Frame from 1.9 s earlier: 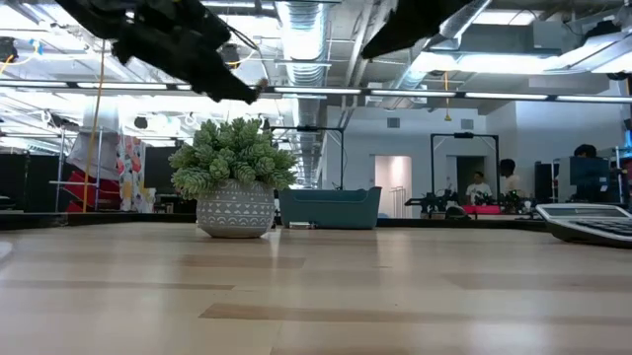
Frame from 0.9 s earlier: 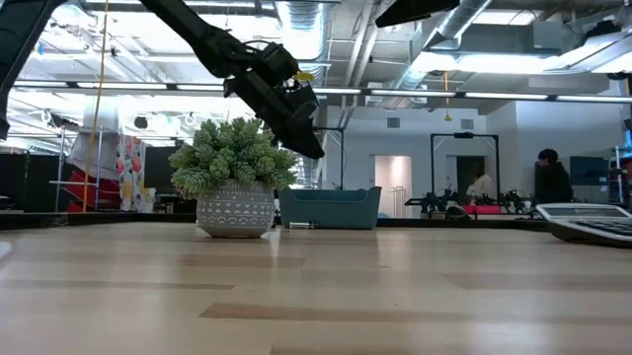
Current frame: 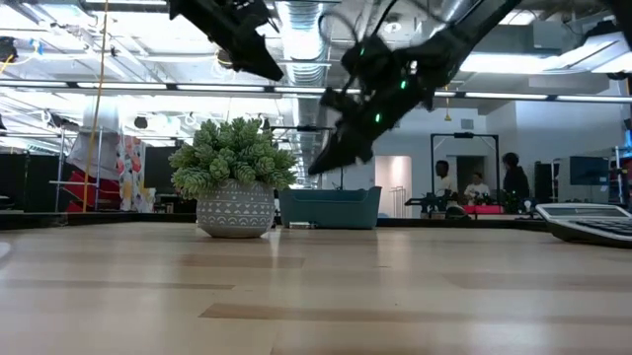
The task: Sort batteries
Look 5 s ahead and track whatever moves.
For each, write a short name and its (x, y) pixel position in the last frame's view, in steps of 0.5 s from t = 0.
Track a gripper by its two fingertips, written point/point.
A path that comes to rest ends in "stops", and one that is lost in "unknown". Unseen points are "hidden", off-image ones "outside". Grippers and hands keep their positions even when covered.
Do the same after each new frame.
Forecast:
robot's left gripper: (277, 78)/(278, 76) (270, 80)/(272, 78) (267, 84)/(268, 81) (264, 86)/(266, 84) (252, 95)/(254, 93) (241, 102)/(243, 100) (242, 104)/(243, 102) (242, 104)/(244, 102) (242, 105)/(244, 102) (241, 106)/(243, 103) (248, 121)/(249, 118)
robot's right gripper: (308, 171)/(310, 167) (298, 198)/(297, 191) (298, 207)/(298, 200) (293, 181)/(290, 176) (268, 138)/(265, 135) (254, 176)/(249, 173) (261, 187)/(255, 182) (270, 186)/(263, 181) (282, 190)/(272, 188) (283, 178)/(274, 177) (283, 145)/(283, 153)

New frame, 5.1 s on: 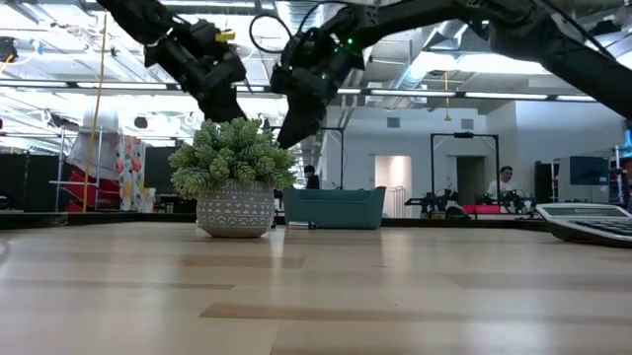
robot's left gripper: (247, 129)/(248, 126) (236, 150)/(237, 148) (237, 150)/(239, 148) (236, 157)/(236, 155) (242, 194)/(243, 193) (250, 208)/(251, 207) (253, 210)/(254, 210) (255, 218)/(256, 217) (267, 211)/(266, 210) (275, 205)/(274, 204) (270, 219)/(269, 219)
robot's right gripper: (280, 140)/(282, 148) (296, 146)/(306, 151) (305, 210)/(311, 208) (310, 211)/(318, 210) (308, 209)/(316, 208) (303, 210)/(312, 210) (309, 214)/(318, 213) (314, 219)/(321, 216) stops

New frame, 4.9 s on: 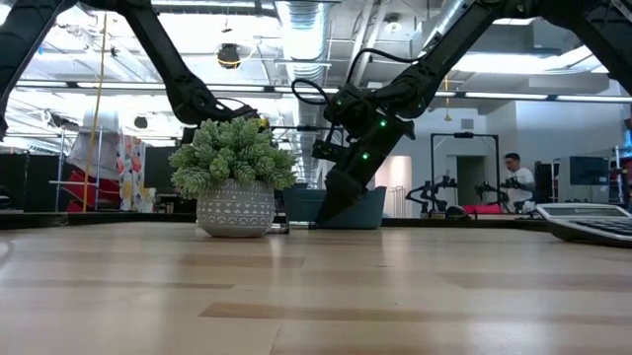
teal plastic bin: (334, 208) (334, 208) (334, 208) (337, 208) (342, 208) (347, 208) (351, 208) stops
silver battery: (302, 226) (302, 226) (302, 226) (302, 226) (305, 226) (310, 226) (314, 226) stops
robot's left gripper: (268, 218)/(267, 218) (282, 214)/(281, 214) (283, 214)/(283, 214) (290, 216)/(289, 216) (294, 218)/(294, 219) (302, 214)/(301, 214) (303, 215)/(303, 216) (307, 214)/(306, 215) (305, 220)/(304, 221) (305, 219)/(303, 219) (289, 205)/(288, 205)
robot's right gripper: (317, 221)/(321, 217) (319, 221)/(321, 216) (318, 219)/(320, 215) (318, 219)/(320, 215) (319, 220)/(321, 216) (322, 222)/(324, 219) (325, 225)/(327, 222) (328, 226)/(330, 223) (331, 227)/(332, 223) (332, 227)/(333, 224) (312, 216)/(315, 213)

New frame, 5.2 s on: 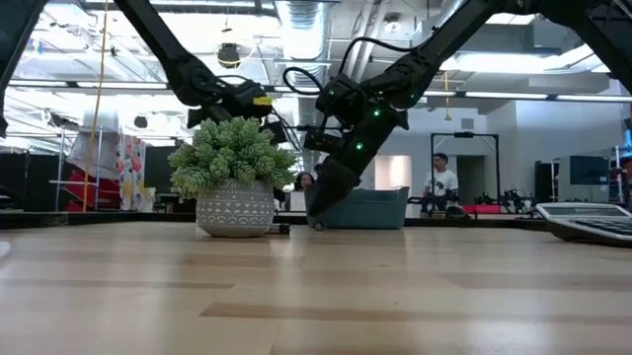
silver battery: (318, 226) (318, 226) (318, 226) (319, 227) (319, 227) (319, 227) (316, 227) (305, 222) (307, 204) (310, 185) hidden
robot's left gripper: (282, 196)/(281, 196) (272, 186)/(272, 186) (269, 173)/(269, 173) (266, 170)/(266, 169) (264, 158)/(264, 157) (264, 158)/(264, 157) (265, 156)/(264, 155) (264, 156)/(264, 155) (264, 157)/(264, 156) (255, 166)/(254, 165) (219, 189)/(219, 189)
robot's right gripper: (309, 213)/(313, 210) (323, 210)/(315, 203) (320, 200)/(308, 191) (311, 195)/(301, 188) (316, 211)/(298, 202) (329, 218)/(310, 209) (328, 219)/(310, 211) (311, 208)/(300, 199) (322, 202)/(310, 194) (324, 195)/(315, 191) (299, 162)/(296, 162)

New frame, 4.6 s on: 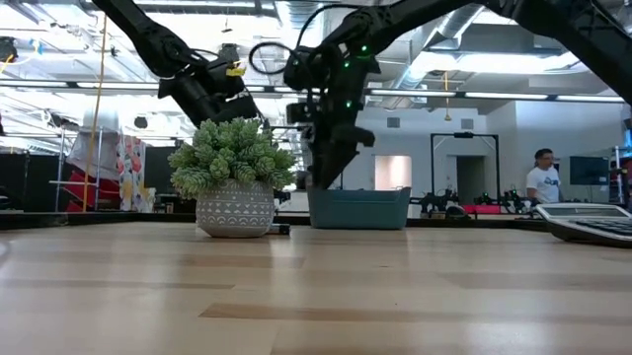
silver battery: (310, 181) hidden hidden hidden hidden hidden hidden (293, 223) (303, 224) stops
robot's left gripper: (250, 169)/(250, 169) (218, 191)/(218, 191) (221, 190)/(222, 190) (218, 200)/(216, 201) (215, 207)/(211, 211) (222, 212)/(218, 216) (222, 212)/(219, 216) (216, 214)/(215, 217) (210, 204)/(210, 205) (199, 219)/(198, 220) (202, 231)/(202, 231)
robot's right gripper: (324, 188)/(316, 184) (290, 159)/(288, 158) (269, 170)/(271, 169) (302, 193)/(299, 193) (301, 195)/(297, 195) (299, 192)/(295, 193) (299, 192)/(295, 192) (290, 178)/(293, 177) (290, 176)/(293, 175) (289, 176)/(292, 175) (291, 151)/(293, 151)

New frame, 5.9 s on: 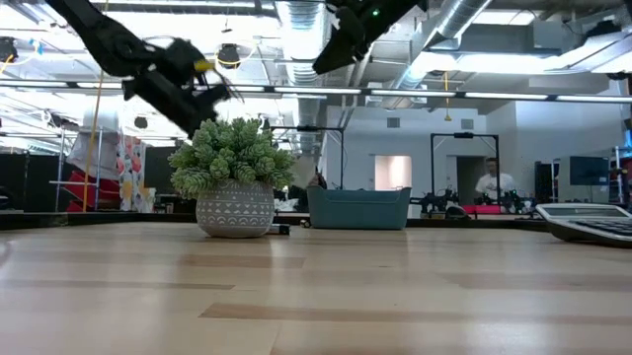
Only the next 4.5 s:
robot's left gripper: (239, 156)/(239, 156) (287, 99)/(286, 98) (395, 68)/(394, 66) (614, 36)/(615, 31) outside outside outside outside outside (390, 28)/(390, 28)
robot's right gripper: (313, 69)/(317, 73) (340, 6)/(344, 14) outside outside outside outside outside outside outside outside

